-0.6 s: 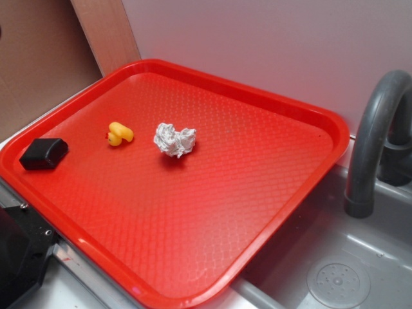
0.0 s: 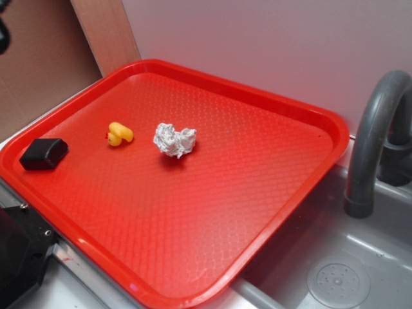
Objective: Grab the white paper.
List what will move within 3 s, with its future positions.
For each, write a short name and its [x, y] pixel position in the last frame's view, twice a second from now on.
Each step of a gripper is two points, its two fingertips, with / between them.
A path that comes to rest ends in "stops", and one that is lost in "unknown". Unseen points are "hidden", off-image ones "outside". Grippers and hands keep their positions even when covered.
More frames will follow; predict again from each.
crumpled white paper: [174, 140] [174, 140] [174, 140] [174, 141] [165, 134] [140, 97] [114, 41]
robot's right gripper: outside [38, 25]/[78, 34] [142, 66]/[177, 79] [165, 113]/[198, 130] [169, 123]/[191, 137] [135, 83]/[155, 91] outside

